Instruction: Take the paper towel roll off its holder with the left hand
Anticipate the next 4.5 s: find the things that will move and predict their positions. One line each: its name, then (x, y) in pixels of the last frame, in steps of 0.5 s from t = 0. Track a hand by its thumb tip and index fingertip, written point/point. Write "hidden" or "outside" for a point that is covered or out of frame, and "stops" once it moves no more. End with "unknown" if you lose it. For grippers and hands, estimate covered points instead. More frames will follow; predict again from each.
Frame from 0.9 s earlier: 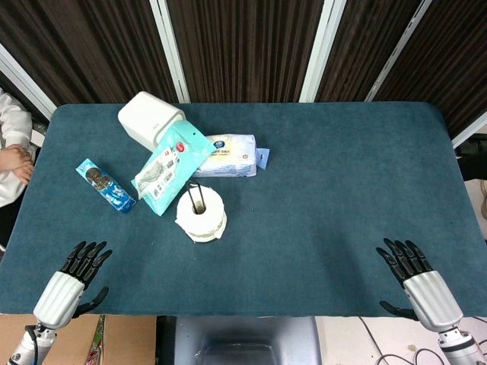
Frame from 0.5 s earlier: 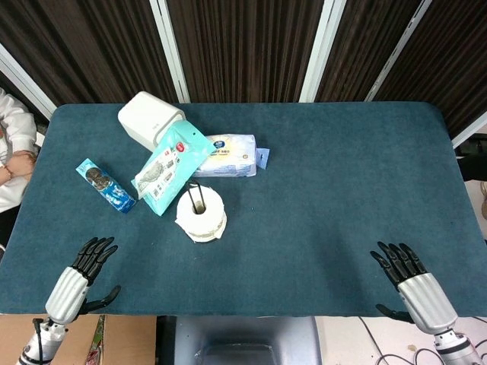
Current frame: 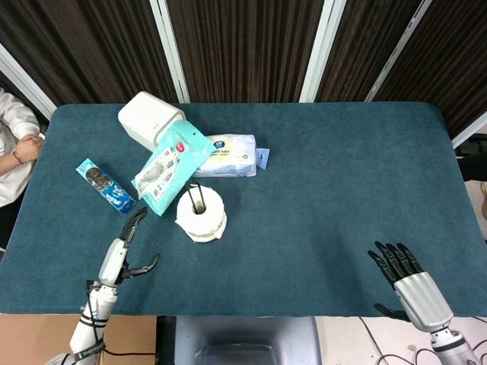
white paper towel roll: (202, 214) (202, 214) (202, 213) (201, 203) (192, 178) (154, 135) (128, 176) (139, 218) (153, 226) (151, 229)
left robot hand: (158, 255)/(146, 211) (189, 237)/(177, 198) (199, 232)/(185, 192) (196, 223)/(183, 185) (185, 202)/(170, 162) (147, 163)/(124, 119) (122, 203)/(105, 163) (133, 237)/(125, 204) (143, 242)/(136, 206) (129, 242)/(115, 201)
right robot hand: (374, 305)/(368, 252) (378, 304)/(372, 251) (380, 305)/(374, 251) (380, 307)/(374, 253) (378, 312)/(370, 258) (375, 316)/(364, 263) stops

